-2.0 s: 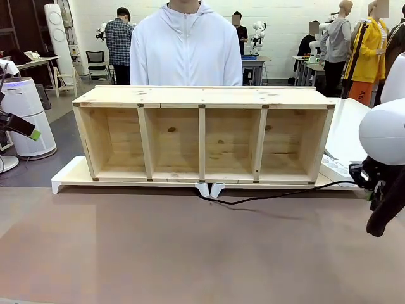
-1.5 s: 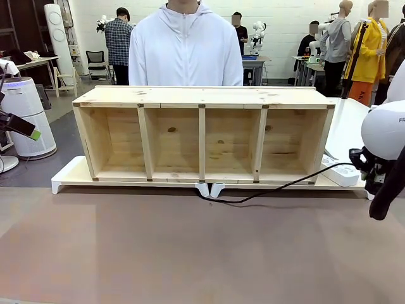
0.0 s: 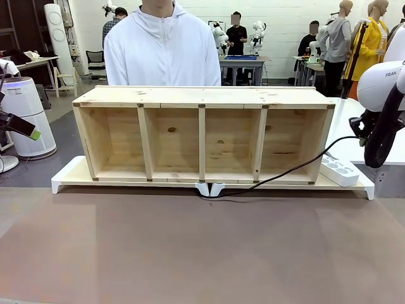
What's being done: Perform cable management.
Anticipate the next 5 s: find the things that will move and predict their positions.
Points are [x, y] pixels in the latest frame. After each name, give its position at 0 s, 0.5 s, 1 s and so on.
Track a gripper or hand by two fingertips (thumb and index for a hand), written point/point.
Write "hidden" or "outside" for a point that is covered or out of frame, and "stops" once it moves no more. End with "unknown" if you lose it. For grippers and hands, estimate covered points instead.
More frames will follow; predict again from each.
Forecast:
black power cable with plug: [294, 169] [293, 173] [292, 178] [292, 179] [291, 181] [291, 181] [291, 182] [291, 183] [291, 184] [292, 186] [292, 187]
human hand: outside outside outside outside outside outside [336, 131]/[334, 141] [336, 132]/[332, 140] [336, 133]/[331, 140] [337, 137]/[331, 142] [339, 141]/[331, 145]
robot's right gripper: [368, 145]/[363, 145] [366, 146]/[361, 146] [356, 143]/[352, 143] [354, 139]/[350, 139] [354, 140]/[349, 140] [354, 140]/[349, 140] [354, 140]/[349, 140] [354, 140]/[349, 140] [356, 140]/[347, 140] [363, 139]/[341, 138] [365, 138]/[339, 137]

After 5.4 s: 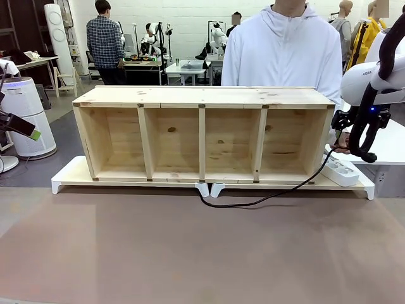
black power cable with plug: [293, 189] [295, 177] [297, 179] [297, 193] [296, 201] [305, 203] [321, 208] [322, 224] [309, 241] [307, 237] [309, 236]
human hand: [340, 144]/[332, 148] [347, 145]/[344, 149] [370, 148]/[375, 158] [380, 143]/[378, 161] [377, 145]/[372, 159] [387, 147]/[384, 159] [399, 134]/[398, 145] [373, 127]/[371, 136] [329, 143]/[332, 150] [328, 147]/[332, 156] [327, 150]/[332, 159]

